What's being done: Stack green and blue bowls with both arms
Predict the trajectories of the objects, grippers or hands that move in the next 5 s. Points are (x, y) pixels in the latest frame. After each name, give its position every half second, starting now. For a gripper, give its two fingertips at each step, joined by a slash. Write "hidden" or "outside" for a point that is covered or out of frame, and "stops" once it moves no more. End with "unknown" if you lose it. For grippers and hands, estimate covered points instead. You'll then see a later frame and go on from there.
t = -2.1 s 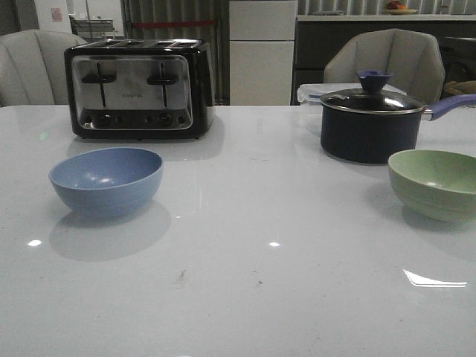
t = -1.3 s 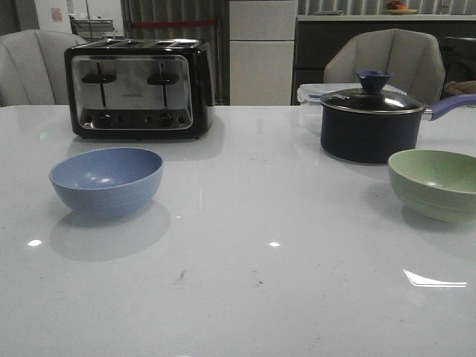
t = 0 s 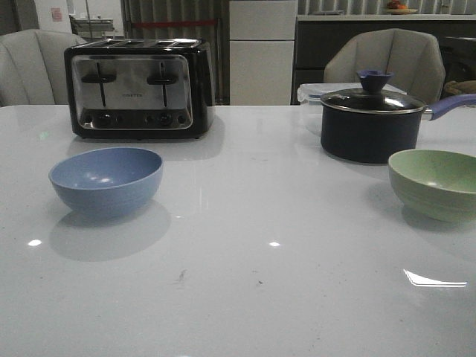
green bowl: (440, 185) (440, 185) (440, 185) (440, 185) (438, 183) (373, 171) (293, 201) (236, 234) stops
robot's right gripper: outside outside outside outside outside (428, 154)/(443, 154) (294, 204)/(307, 201) (265, 215)/(291, 209) (293, 117)/(324, 111) (446, 129)/(475, 117) outside

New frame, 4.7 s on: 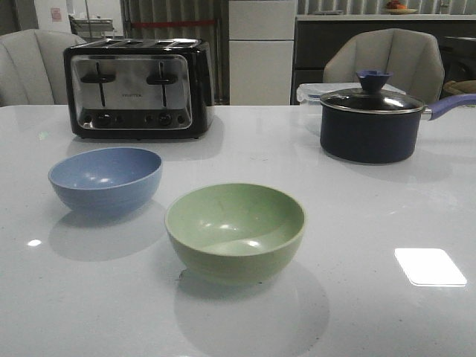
blue bowl: (106, 181) (106, 181) (106, 181) (105, 176) (103, 167) (156, 98) (220, 144) (232, 175) (233, 199) (234, 212) (234, 212)
robot's left gripper: outside outside outside/(44, 148) (46, 185)/(80, 186) (63, 183)/(73, 183) (107, 82)/(116, 82) (181, 131)/(191, 132) (191, 192)/(201, 194) (179, 164)/(209, 168) (74, 58)/(104, 63) outside

